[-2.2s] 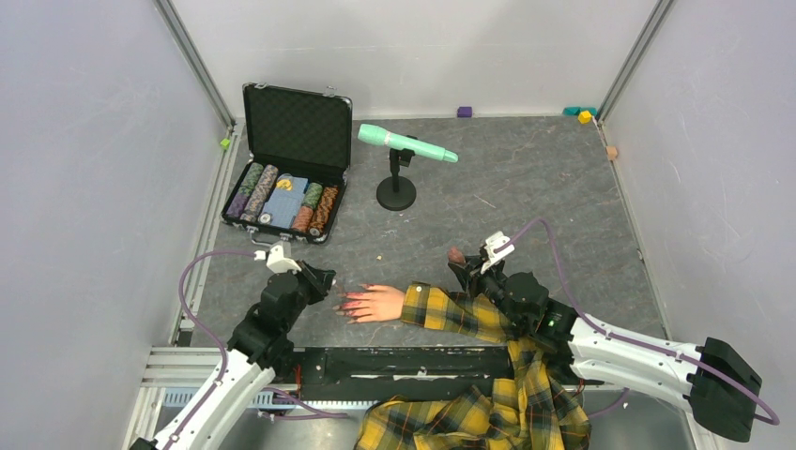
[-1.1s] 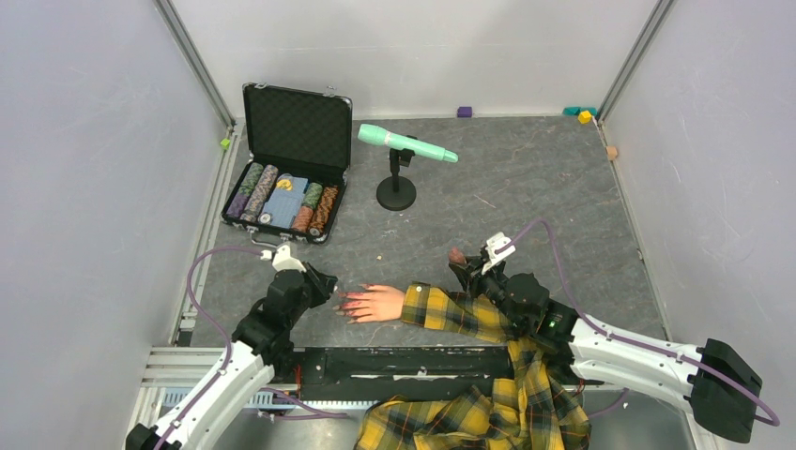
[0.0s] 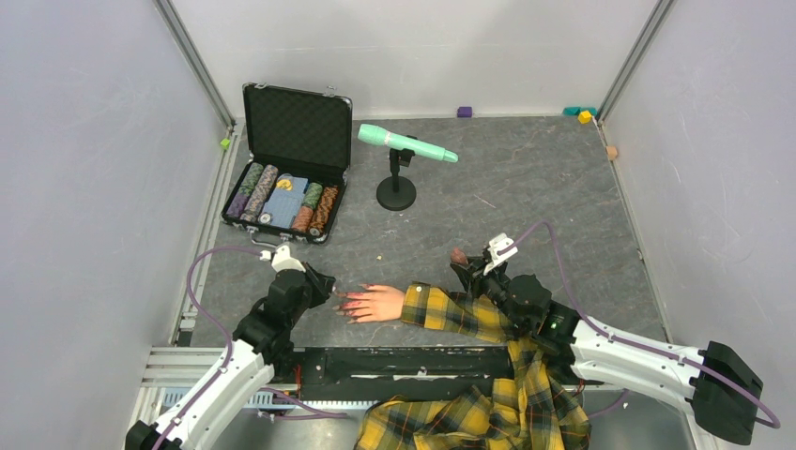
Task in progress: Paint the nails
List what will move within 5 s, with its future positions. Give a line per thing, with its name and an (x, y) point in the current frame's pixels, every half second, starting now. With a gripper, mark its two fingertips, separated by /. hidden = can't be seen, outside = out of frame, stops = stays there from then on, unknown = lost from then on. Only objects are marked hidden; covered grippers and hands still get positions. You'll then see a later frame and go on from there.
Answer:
nail polish brush with white cap: (333, 290) (332, 287) (332, 285) (334, 285) (337, 288) (337, 289) (336, 288) (335, 285) (333, 282) (332, 276) (342, 255)
robot's left gripper: (328, 279)/(331, 278) (327, 279)/(330, 278) (325, 272)/(327, 271) (330, 276)/(332, 275) (332, 277)/(335, 276) (332, 280)/(335, 279) (330, 280)/(333, 279) (329, 281)/(332, 280) (328, 276)/(331, 275) (323, 268)/(326, 266) (338, 247)/(340, 246)

